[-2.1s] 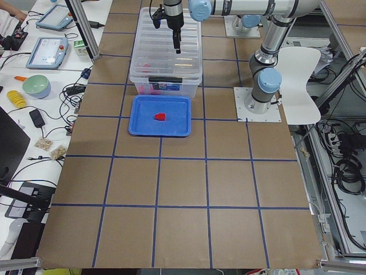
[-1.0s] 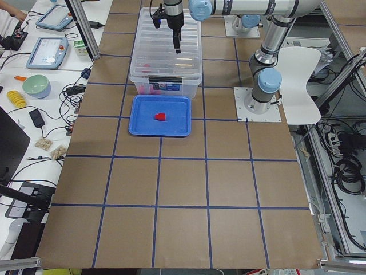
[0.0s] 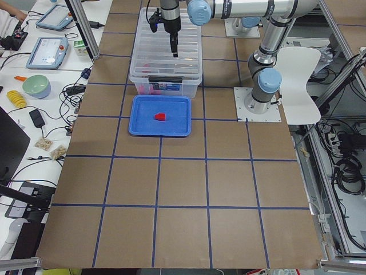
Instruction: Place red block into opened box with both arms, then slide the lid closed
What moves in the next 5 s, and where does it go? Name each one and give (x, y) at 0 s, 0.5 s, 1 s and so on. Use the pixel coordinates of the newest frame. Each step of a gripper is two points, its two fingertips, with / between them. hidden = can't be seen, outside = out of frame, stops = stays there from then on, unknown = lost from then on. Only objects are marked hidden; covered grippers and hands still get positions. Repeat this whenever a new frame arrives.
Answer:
red block: (160, 117) (160, 117) (160, 117) (160, 117) (160, 117) (160, 117) (160, 115) (161, 99) (161, 84) (162, 70) (166, 63)
clear ribbed plastic lid: (168, 43) (168, 38) (168, 33) (169, 27) (169, 22) (170, 19) stops
robot's left gripper: (176, 58)/(177, 46) (170, 75)/(171, 62) (164, 98)/(166, 84) (162, 110)/(164, 97) (160, 118)/(162, 105) (159, 124)/(161, 111) (160, 123)/(161, 116) (159, 117)/(159, 112) (157, 100)/(158, 94) (162, 74)/(163, 69) (167, 62)/(167, 57)
robot's right gripper: (170, 14)/(170, 7) (169, 13)/(169, 5) (169, 7)/outside (170, 3)/outside outside outside outside outside outside outside outside

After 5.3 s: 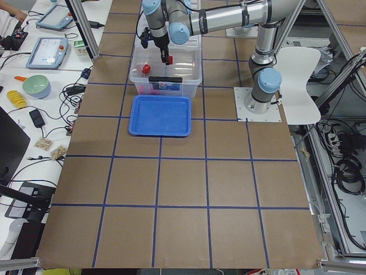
red block: (168, 60) (168, 64) (168, 68) (169, 73) (169, 75) (169, 77) (169, 78) hidden hidden hidden hidden
robot's left gripper: (169, 65)/(169, 61) (170, 71)/(170, 67) (170, 73)/(170, 69) (170, 77)/(170, 73) (170, 80)/(170, 76) (170, 82)/(170, 78) (171, 83)/(171, 79) (170, 84)/(170, 77) (167, 83)/(167, 73) (163, 72)/(163, 61) (166, 62)/(166, 50)

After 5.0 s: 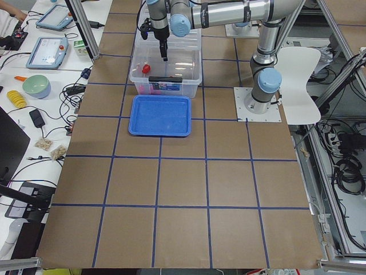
clear ribbed plastic lid: (170, 17) (170, 17) (170, 17) (170, 19) (169, 24) (169, 29) (168, 35) (168, 40) stops
robot's left gripper: (166, 61)/(166, 50) (173, 55)/(174, 44) stops
robot's right gripper: outside outside outside outside outside (172, 3)/outside (171, 8)/(172, 0) (171, 10)/(172, 2) (167, 5)/outside outside outside

